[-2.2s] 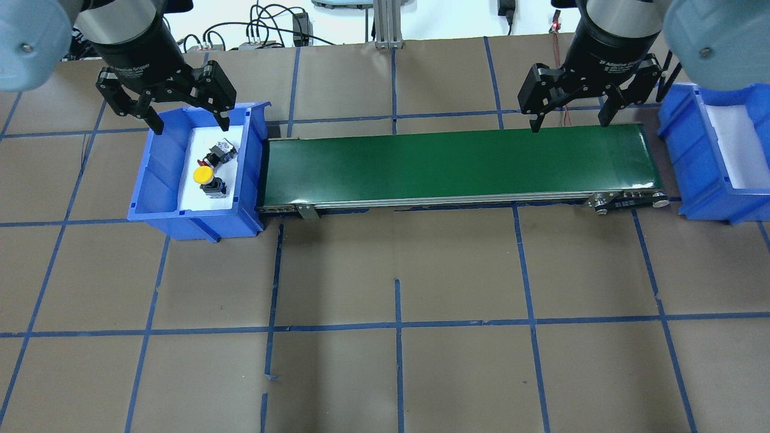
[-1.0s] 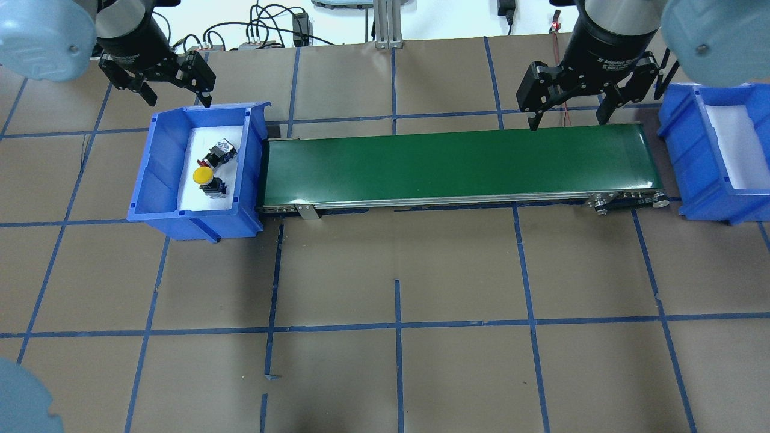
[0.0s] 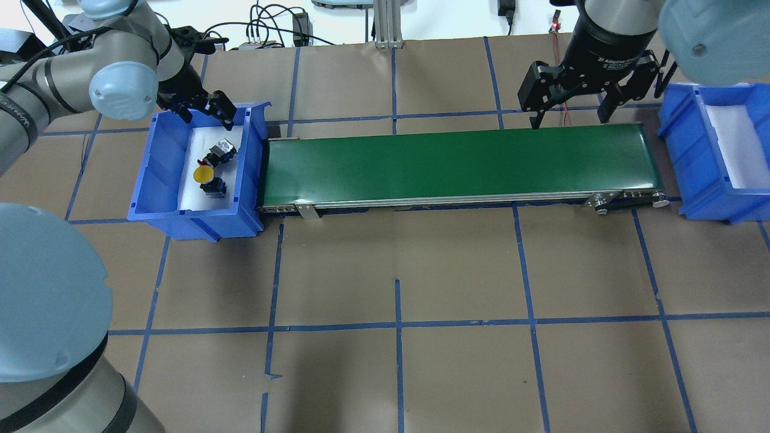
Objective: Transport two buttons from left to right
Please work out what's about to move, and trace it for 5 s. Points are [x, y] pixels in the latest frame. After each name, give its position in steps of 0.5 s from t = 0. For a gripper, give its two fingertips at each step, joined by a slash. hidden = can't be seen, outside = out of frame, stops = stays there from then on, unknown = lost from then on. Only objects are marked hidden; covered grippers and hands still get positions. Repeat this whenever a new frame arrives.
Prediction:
red push button: [218, 154] [218, 154] [218, 154] [216, 153] [214, 151] [214, 144] [219, 121] [232, 102] [301, 122] [327, 149] [328, 152]
robot's left gripper: [190, 120]/[228, 126] [199, 142]/[236, 144] [200, 147]/[235, 150] [203, 153]/[235, 157] [207, 153]/[226, 155] [204, 144]/[220, 146] [191, 122]/[209, 125] [227, 97]/[246, 99] [303, 119]/[322, 120] [323, 142]/[341, 148] [326, 147]/[340, 158]

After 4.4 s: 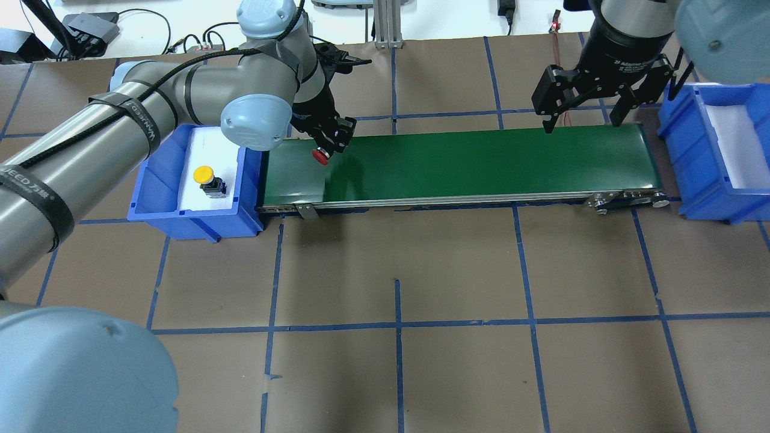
red push button: [327, 148] [328, 152] [329, 156] [331, 159] [339, 161] [345, 161] [351, 161] [357, 161] [363, 160] [369, 160] [376, 160]
robot's left gripper: [322, 142]/[340, 147] [326, 146]/[340, 156] [326, 149]/[335, 163] [325, 150]/[332, 167] [311, 130]/[328, 158] [225, 112]/[261, 130] [178, 137]/[220, 137] [175, 169]/[217, 165] [186, 177]/[222, 173] [194, 183]/[217, 181] [194, 184]/[221, 181]

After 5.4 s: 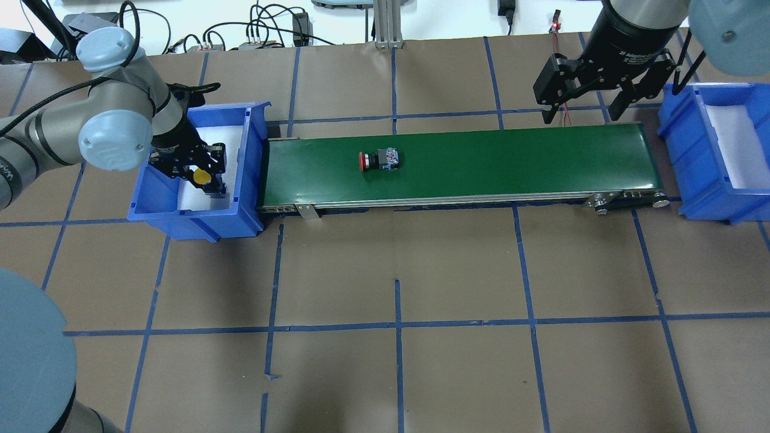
red push button: [380, 160] [385, 160] [391, 159] [398, 159] [403, 159] [409, 159] [415, 158] [420, 158] [427, 158] [432, 158] [438, 158]
yellow push button: [208, 182] [201, 161] [202, 117] [278, 117] [318, 129] [340, 147] [341, 154] [346, 156] [354, 156] [359, 156] [364, 155]
robot's left gripper: [198, 184]/[219, 181] [192, 168]/[208, 166] [193, 119]/[211, 117] [272, 116]/[290, 113] [318, 136]/[335, 134] [332, 150]/[349, 148] [326, 156]/[353, 152] [308, 140]/[354, 133] [253, 127]/[302, 116] [203, 134]/[263, 123] [176, 143]/[242, 132]
robot's right gripper: [548, 119]/[610, 116] [548, 119]/[609, 116] [548, 120]/[608, 117] [548, 122]/[609, 119] [550, 124]/[610, 120] [557, 124]/[617, 120] [561, 125]/[619, 116] [565, 131]/[617, 113] [574, 134]/[611, 101] [596, 128]/[614, 86] [618, 136]/[616, 96]

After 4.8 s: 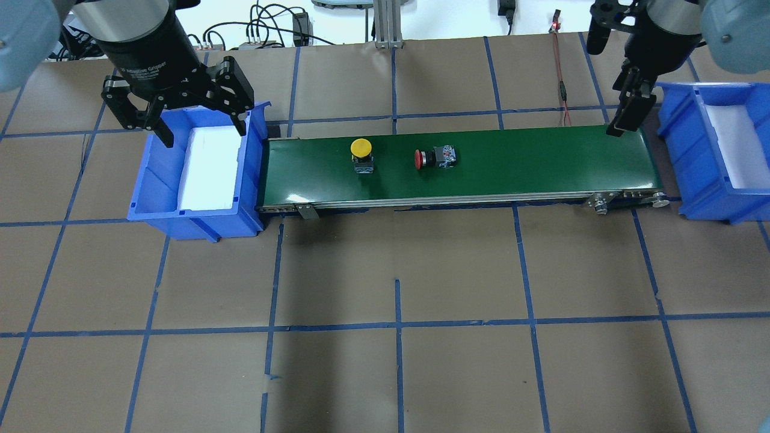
red push button: [436, 158] [442, 158] [449, 158] [453, 157] [460, 156] [468, 156] [474, 156] [481, 155] [488, 155] [494, 155] [501, 155]
yellow push button: [362, 155] [369, 155] [375, 155] [381, 155] [387, 155] [396, 154] [401, 154] [408, 154] [415, 154] [421, 153] [428, 153]
robot's left gripper: [174, 145]/[240, 134] [186, 136]/[249, 128] [168, 138]/[230, 131] [148, 137]/[211, 127] [151, 140]/[213, 130] stops
robot's right gripper: [615, 134]/[619, 93] [612, 145]/[604, 106] [609, 147]/[597, 108] [608, 146]/[595, 107] [605, 148]/[593, 109] [590, 151]/[578, 113] [584, 154]/[571, 117] stops

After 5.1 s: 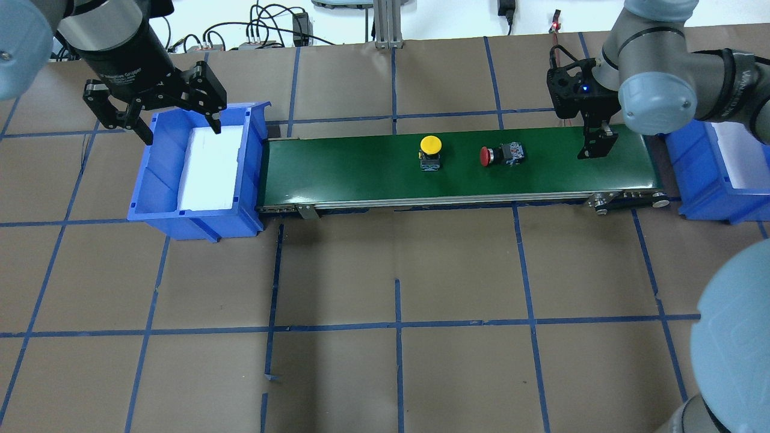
red push button: [503, 155] [509, 154] [515, 154] [522, 154] [528, 154] [533, 153] [541, 153] [548, 152] [554, 152] [563, 146] [572, 140]
yellow push button: [430, 153] [437, 153] [444, 152] [450, 152] [456, 152] [462, 152] [470, 150] [476, 150] [482, 150] [490, 150] [498, 149]
robot's right gripper: [583, 155]/[571, 118] [582, 156]/[570, 119] [579, 157]/[568, 119] [573, 160]/[563, 123] [584, 167]/[577, 129] [582, 170]/[575, 132] [579, 170]/[572, 132] [578, 170]/[572, 132] [578, 170]/[571, 133] [577, 170]/[571, 134] [576, 160]/[573, 143]

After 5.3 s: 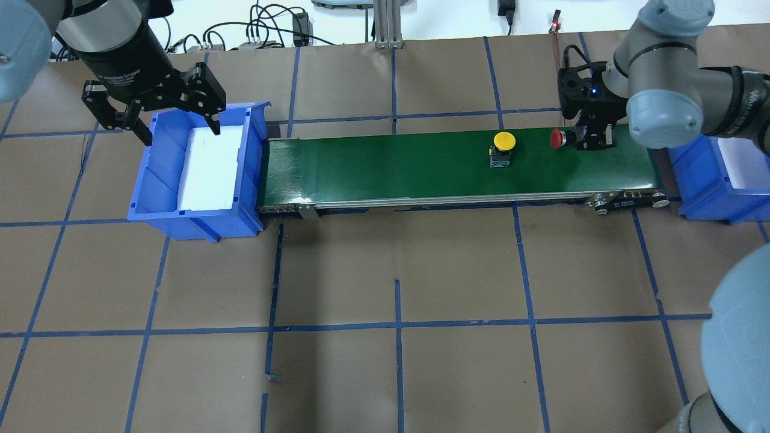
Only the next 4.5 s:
red push button: [576, 137] [640, 94] [728, 114] [742, 134] [736, 150] stops
yellow push button: [502, 149] [507, 149] [515, 148] [523, 148] [530, 148] [537, 147] [545, 147] [550, 147] [558, 147] [564, 147]
robot's right gripper: [582, 148]/[579, 131] [666, 98]/[665, 79] [756, 121]/[756, 103] [748, 148]/[747, 131] [753, 143]/[748, 105] [685, 113]/[676, 71] [607, 129]/[597, 90] [595, 141]/[585, 103] [592, 150]/[581, 112] [588, 159]/[577, 122]

